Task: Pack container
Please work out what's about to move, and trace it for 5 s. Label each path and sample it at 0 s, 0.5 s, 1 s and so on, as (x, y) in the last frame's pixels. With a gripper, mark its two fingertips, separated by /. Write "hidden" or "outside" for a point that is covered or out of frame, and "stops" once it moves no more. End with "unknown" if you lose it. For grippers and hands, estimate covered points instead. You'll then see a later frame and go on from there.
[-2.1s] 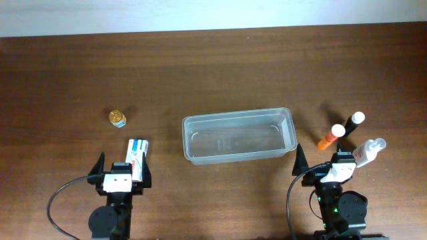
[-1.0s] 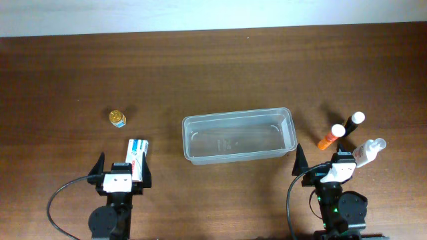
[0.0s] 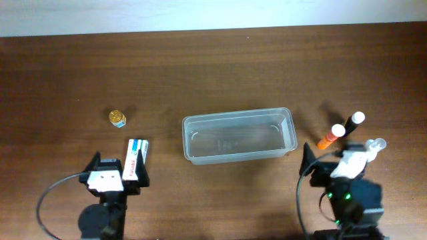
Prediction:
orange tube with white cap: (331, 137) (331, 137) (331, 137) (331, 132) (331, 127) (331, 122) (312, 123) (294, 125) (283, 125) stops
robot's left gripper: (100, 153)/(138, 151) (99, 132)/(137, 131) (108, 141)/(143, 141) stops
robot's right gripper: (307, 144)/(342, 146) (312, 113)/(351, 117) (320, 124)/(353, 135) (317, 131)/(337, 138) (324, 133)/(331, 136) (327, 116)/(332, 117) (281, 114)/(286, 113) (275, 119)/(281, 119) (275, 113)/(291, 111) (349, 97)/(371, 106) (345, 118)/(364, 127)

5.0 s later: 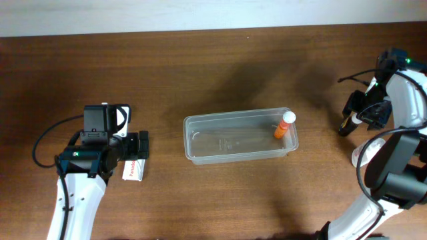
dark bottle with white cap: (352, 124) (353, 127) (346, 120) (304, 129) hidden (283, 141) stops
white bottle with clear cap: (368, 153) (368, 153) (368, 153) (368, 153) (368, 153) (368, 153) (368, 153) (368, 153) (368, 153) (348, 135) (303, 112)
robot's right gripper: (345, 118)/(364, 127) (352, 121)/(357, 124) (344, 116)/(350, 118) (296, 130)/(301, 129) (284, 137)/(290, 137) (280, 142)/(289, 141) (304, 115)/(326, 117) (372, 136)/(394, 152) (367, 144)/(375, 150) (363, 140)/(367, 142) (294, 112)/(299, 112)

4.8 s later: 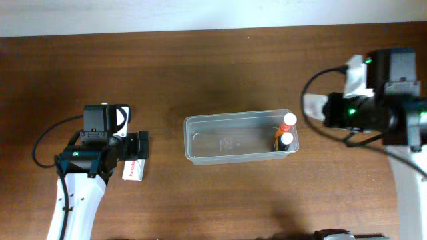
white bottle with clear cap: (320, 108) (278, 118) (273, 123) (270, 124) stops
white Panadol box: (135, 160) (135, 160) (135, 160) (135, 160) (135, 160) (135, 160) (146, 129) (205, 138) (218, 145) stops
robot's left gripper: (108, 142)/(143, 141) (108, 142)/(143, 141) (108, 142)/(143, 141) (108, 144)/(144, 143) (110, 148)/(143, 146) (126, 160)/(146, 158) (131, 140)/(145, 140) (215, 123)/(226, 133) (197, 112)/(220, 135) (101, 95)/(135, 94) (107, 123)/(134, 117)
robot's right gripper: (325, 110)/(329, 110) (278, 115)/(282, 114) (271, 118)/(275, 118) (263, 115)/(276, 114) (331, 94)/(359, 99) (332, 96)/(360, 102) stops

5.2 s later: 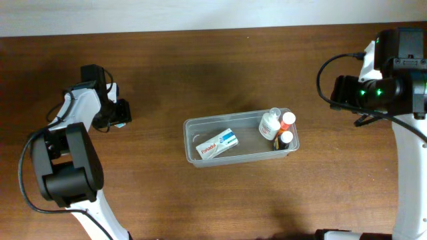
small jar with gold lid: (117, 119) hidden hidden hidden hidden (252, 135) stops
robot's left gripper: (112, 122)/(129, 119) (115, 120)/(126, 117) (199, 110)/(210, 115) (236, 131)/(246, 138) (228, 118)/(252, 135) (134, 82)/(168, 85) (116, 108)/(153, 109) (111, 155)/(149, 155) (112, 160)/(149, 160) stops
robot's right gripper: (332, 97)/(360, 103) (332, 97)/(360, 103) (332, 97)/(360, 103) (332, 97)/(360, 103) (332, 98)/(360, 104) (317, 90)/(346, 94) (308, 101)/(339, 100) (306, 160)/(344, 162) (308, 161)/(347, 163) (303, 144)/(339, 144) (300, 144)/(335, 144)

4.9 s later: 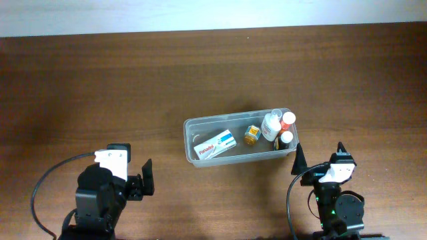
robot's left gripper: (112, 161)/(149, 161) (112, 161)/(149, 162) (102, 165)/(140, 163) (107, 154)/(143, 151) stops

